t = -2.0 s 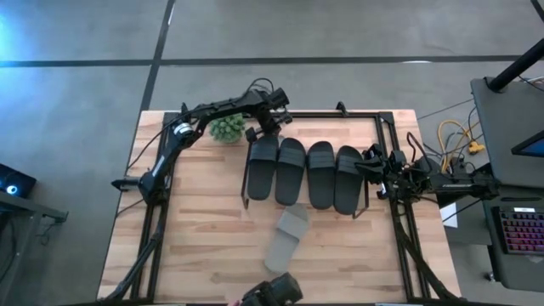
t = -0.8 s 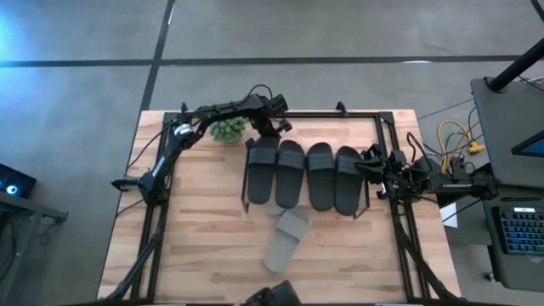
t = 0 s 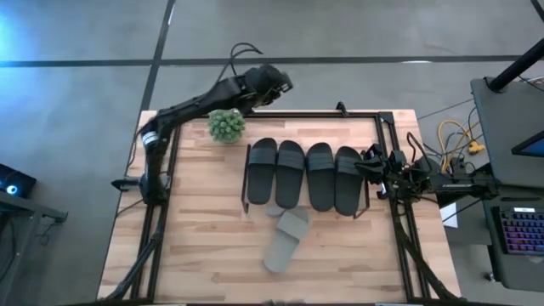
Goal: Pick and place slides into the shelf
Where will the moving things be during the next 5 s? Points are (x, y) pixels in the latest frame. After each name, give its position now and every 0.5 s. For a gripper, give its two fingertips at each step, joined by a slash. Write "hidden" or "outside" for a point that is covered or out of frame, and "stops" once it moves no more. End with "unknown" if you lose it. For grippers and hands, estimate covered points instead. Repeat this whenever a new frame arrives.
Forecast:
light grey slide: (286, 238) (286, 238) (286, 238) (286, 238) (286, 238) (286, 238) (292, 238) (298, 237) stops
robot's left gripper: (274, 89)/(274, 89) (288, 120)/(288, 120) (301, 179)/(301, 179) (286, 213)/(286, 213) (275, 241)/(275, 241) (267, 260)/(269, 262) (273, 254)/(278, 259) (284, 234)/(288, 238) (282, 254)/(286, 259) (305, 248)/(309, 249) (311, 234)/(316, 235)

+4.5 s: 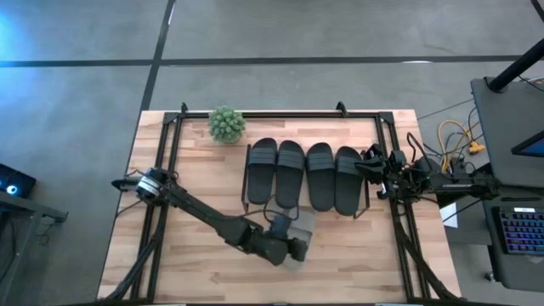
light grey slide: (298, 237) (298, 237) (298, 237) (298, 237) (298, 237) (298, 237) (299, 231) (301, 217) (303, 202) (304, 195) (304, 194)
robot's left gripper: (305, 248)/(309, 249) (311, 234)/(316, 235) (321, 233)/(324, 232) (307, 257)/(312, 254) (279, 274)/(285, 272) (296, 283)/(297, 282) (297, 279)/(297, 279) (307, 257)/(307, 257) (313, 234)/(313, 234) (313, 226)/(314, 226) (312, 224)/(312, 224)

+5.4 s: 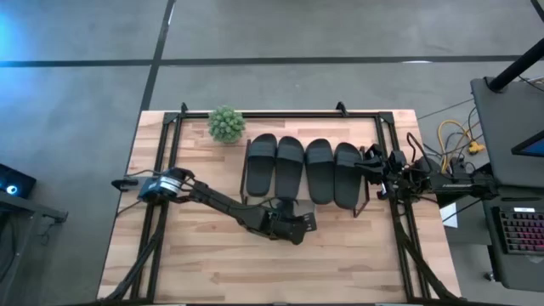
robot's left gripper: (312, 224)/(312, 224) (297, 240)/(298, 240) (282, 225)/(282, 225) (274, 215)/(274, 215) (275, 217)/(275, 217) (274, 217)/(274, 217) (272, 213)/(272, 213) (280, 219)/(281, 219) (286, 213)/(286, 213) (288, 214)/(288, 214) (281, 217)/(282, 217)

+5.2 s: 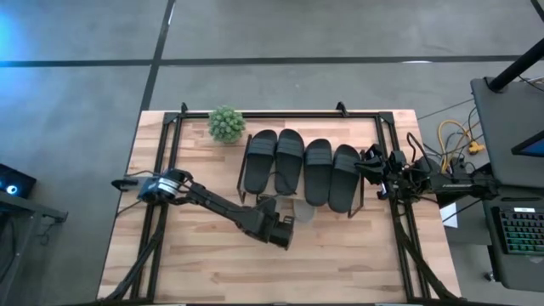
robot's left gripper: (277, 214)/(277, 214) (272, 214)/(272, 215) (304, 231)/(304, 231) (320, 239)/(320, 240) (321, 229)/(321, 230) (314, 226)/(314, 227) (311, 222)/(311, 222) (304, 222)/(304, 222) (294, 240)/(294, 240) (279, 209)/(280, 209) (274, 130)/(276, 135)

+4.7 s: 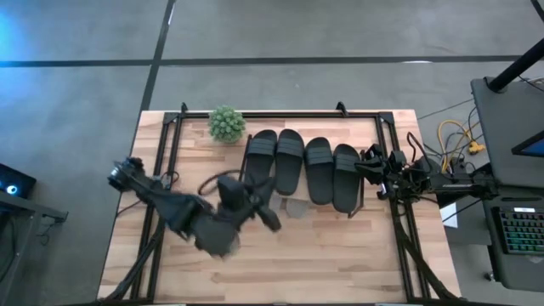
robot's left gripper: (269, 173)/(269, 173) (285, 117)/(288, 125) (294, 160)/(296, 167) (281, 194)/(276, 205) (244, 147)/(242, 156) (213, 132)/(213, 140) (208, 159)/(206, 167) (202, 166)/(199, 174) (194, 172)/(190, 180) (192, 187)/(187, 195) (204, 158)/(202, 164)

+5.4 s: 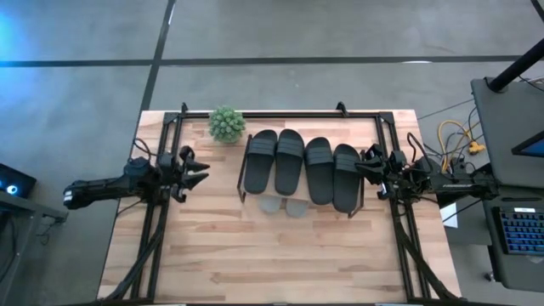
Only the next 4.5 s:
robot's left gripper: (210, 166)/(208, 173) (215, 171)/(215, 177) stops
robot's right gripper: (356, 166)/(355, 165) (356, 166)/(355, 165) (356, 166)/(355, 165) (356, 166)/(355, 165) (356, 166)/(355, 165) (356, 166)/(355, 165) (356, 166)/(355, 165) (348, 172)/(347, 170) (347, 177)/(347, 176) (348, 167)/(349, 165)

